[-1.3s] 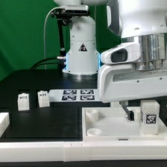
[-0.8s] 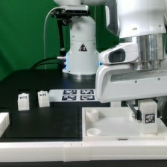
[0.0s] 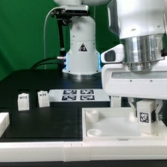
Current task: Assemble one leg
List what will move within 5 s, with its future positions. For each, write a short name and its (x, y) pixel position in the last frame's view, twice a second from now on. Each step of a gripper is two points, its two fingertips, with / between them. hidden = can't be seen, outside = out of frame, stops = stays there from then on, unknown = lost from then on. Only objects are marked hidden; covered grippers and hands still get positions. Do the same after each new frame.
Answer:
white tagged table leg: (147, 117) (148, 116) (150, 120) stops
gripper: (142, 118)/(155, 119) (147, 117)/(154, 120) (140, 115)/(160, 121) (136, 116)/outside (141, 119)/outside (141, 120)/(163, 114) (146, 118)/(158, 116) (143, 116)/(158, 117) (143, 115)/(154, 118) (143, 113)/(157, 119) (135, 114)/(166, 118)

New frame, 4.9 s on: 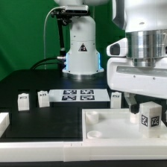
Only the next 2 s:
white tagged table leg: (150, 120) (151, 120) (150, 120) (148, 120) (146, 120)
gripper: (136, 114)/(166, 119) (134, 114)/outside (134, 117)/(164, 114) (142, 116)/(156, 115) (139, 115)/(154, 116)

